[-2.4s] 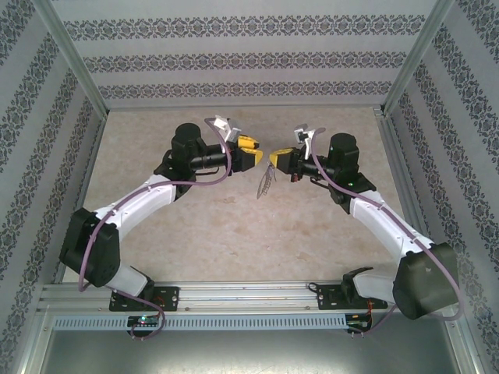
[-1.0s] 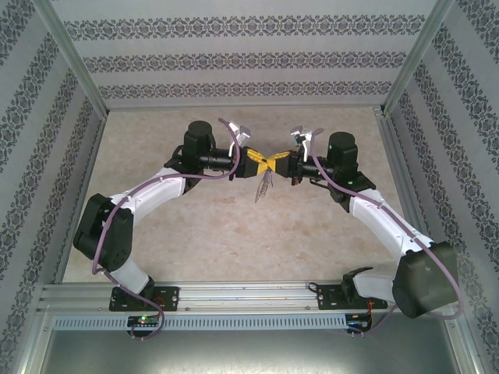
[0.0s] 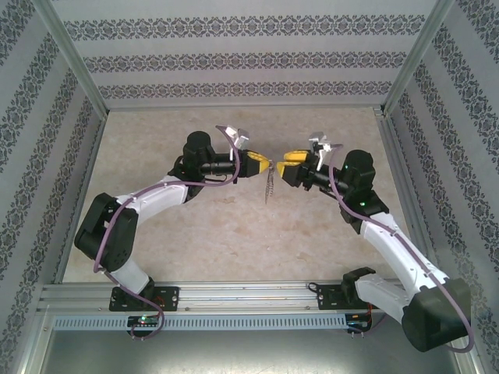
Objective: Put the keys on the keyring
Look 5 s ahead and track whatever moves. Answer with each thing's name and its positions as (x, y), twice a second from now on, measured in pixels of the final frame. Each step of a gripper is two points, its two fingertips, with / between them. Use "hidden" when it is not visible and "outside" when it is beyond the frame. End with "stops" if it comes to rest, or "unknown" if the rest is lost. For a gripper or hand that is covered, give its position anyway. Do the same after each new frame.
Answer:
metal plate with keyrings: (269, 182) (268, 181) (263, 178) (258, 175) (259, 175) (262, 172) (262, 172) (261, 172) (257, 172) (255, 171) (264, 167)
purple-headed key: (271, 171) (271, 169) (270, 168) (268, 166) (267, 166) (267, 164) (267, 163) (267, 162) (265, 161) (262, 161) (261, 159)
robot's left gripper: (268, 163)/(268, 163) (267, 157)/(267, 158) (267, 157)/(267, 157) (267, 155)/(267, 155) (266, 154)/(266, 154) (265, 152)/(265, 153) (264, 152)/(264, 152) stops
robot's right gripper: (278, 164)/(284, 157) (271, 181)/(277, 174) (264, 176)/(271, 170) (266, 172)/(266, 172) (266, 176)/(271, 171) (276, 173)/(282, 168) (271, 171)/(280, 166) (263, 172)/(273, 167) (264, 166)/(268, 164) (260, 168)/(261, 167) (256, 168)/(257, 167)

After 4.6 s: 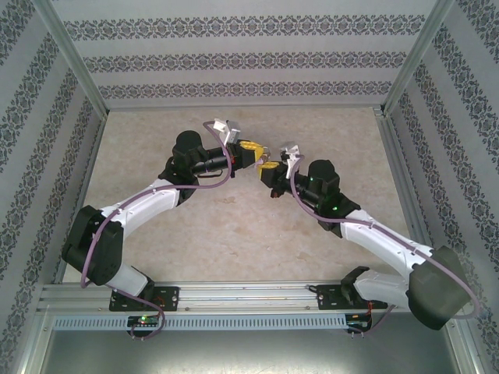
purple-headed key: (261, 160) (261, 160) (263, 162) (261, 161) (261, 160) (263, 161) (270, 160) (271, 164) (270, 154) (267, 153) (265, 154)
robot's left gripper: (263, 150)/(263, 150) (262, 150)/(262, 150) (259, 150)/(260, 150) (259, 149)/(259, 149) (259, 150)/(260, 150) (259, 149)/(259, 150) (248, 139)/(261, 159) (222, 126)/(246, 140) (217, 115)/(243, 131) (226, 114)/(248, 133) (243, 133)/(255, 149)
robot's right gripper: (258, 167)/(258, 167) (257, 168)/(261, 165) (277, 160)/(283, 157) (268, 152)/(272, 148) (264, 150)/(266, 148) (265, 150)/(265, 150) (271, 148)/(271, 148) (273, 151)/(273, 151) (270, 142)/(270, 141) (264, 141)/(264, 141) (263, 144)/(263, 144)

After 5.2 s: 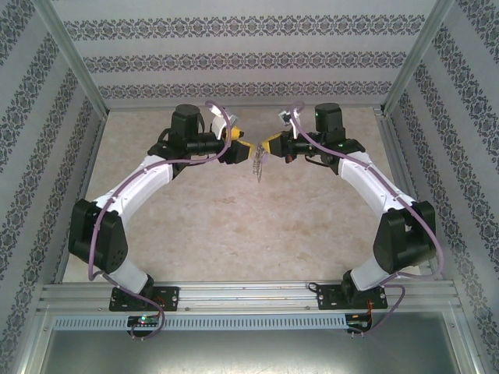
robot's left gripper: (243, 134)/(253, 148) (250, 139)/(253, 144) (252, 139)/(254, 144) (252, 143)/(254, 147) (254, 145)/(255, 147) (254, 147)/(254, 147) (251, 148)/(251, 148) (252, 147)/(253, 147) stops
robot's right gripper: (264, 144)/(264, 144) (262, 145)/(263, 145) (257, 145)/(257, 145) (257, 144)/(257, 144) (256, 144)/(256, 144) (258, 147)/(262, 142) (269, 159)/(276, 154) (261, 161)/(267, 156) (259, 157)/(263, 153) (259, 154)/(259, 153) (257, 154)/(257, 154)

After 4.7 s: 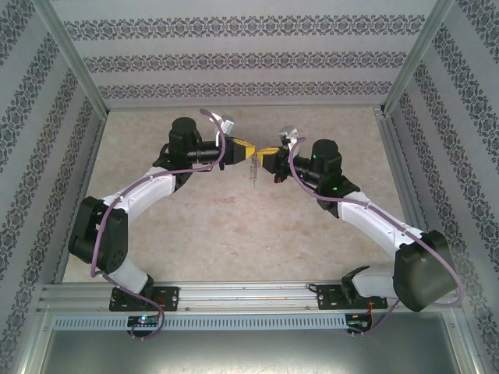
metal plate with keyrings: (253, 168) (250, 170) (253, 168) (257, 167) (263, 167) (262, 170) (257, 171) (255, 170) (258, 169) (264, 169) (268, 170)
purple-headed key: (257, 158) (255, 158) (256, 157) (259, 157) (265, 157) (266, 158) (266, 157) (265, 157) (265, 157) (266, 158) (269, 160)
robot's left gripper: (254, 149)/(254, 149) (256, 148)/(256, 148) (257, 148)/(257, 148) (254, 142)/(254, 142) (259, 144)/(259, 144) (262, 148)/(262, 148) (263, 147)/(263, 147) (264, 146)/(264, 146) (265, 146)/(265, 146) (265, 146)/(265, 146) (261, 144)/(265, 150)
robot's right gripper: (258, 154)/(259, 154) (257, 155)/(257, 154) (260, 153)/(260, 153) (254, 149)/(254, 149) (262, 151)/(266, 148) (274, 144)/(279, 141) (268, 146)/(272, 143) (270, 144)/(273, 140) (271, 143)/(274, 140) (267, 145)/(267, 144) (269, 146)/(270, 146)

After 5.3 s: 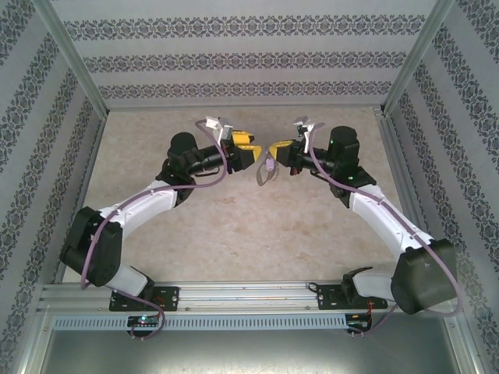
metal plate with keyrings: (267, 171) (260, 177) (264, 179) (258, 182) (256, 183) (257, 182) (257, 184) (257, 179) (258, 175) (258, 172) (255, 170)
purple-headed key: (270, 161) (267, 166) (266, 169) (262, 170) (261, 170) (262, 169) (262, 169) (262, 167) (261, 163) (260, 158) (262, 156)
robot's left gripper: (254, 138)/(260, 148) (255, 144)/(260, 157) (257, 151)/(260, 162) (259, 154)/(261, 161) (260, 154)/(261, 158) (259, 155)/(260, 158) (260, 157)/(260, 159) (260, 157)/(260, 157) (256, 152)/(256, 152) (258, 146)/(258, 146) (258, 147)/(258, 147)
robot's right gripper: (271, 149)/(271, 148) (268, 154)/(268, 154) (266, 158)/(266, 158) (262, 158)/(262, 158) (261, 157)/(261, 157) (261, 156)/(261, 156) (260, 156)/(260, 155) (264, 155)/(269, 148) (271, 162)/(280, 156) (262, 160)/(270, 155) (261, 165)/(271, 158)

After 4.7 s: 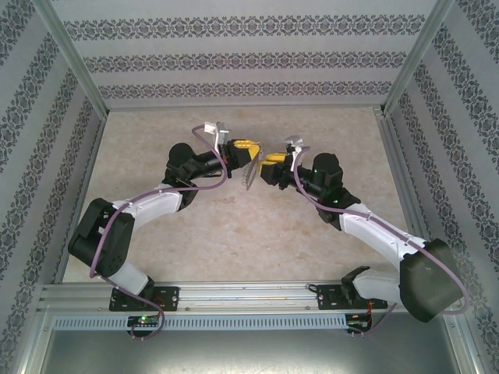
metal plate with keyrings: (252, 171) (257, 170) (261, 168) (261, 164) (267, 168) (269, 169) (261, 172) (258, 173) (265, 172) stops
robot's right gripper: (258, 163)/(266, 158) (264, 164)/(275, 156) (261, 167)/(275, 157) (261, 161)/(276, 152) (266, 164)/(277, 157) (271, 168)/(283, 159) (275, 151)/(283, 145) (267, 151)/(271, 146) (267, 148)/(268, 147) (268, 148)/(268, 148) (272, 146)/(272, 146)

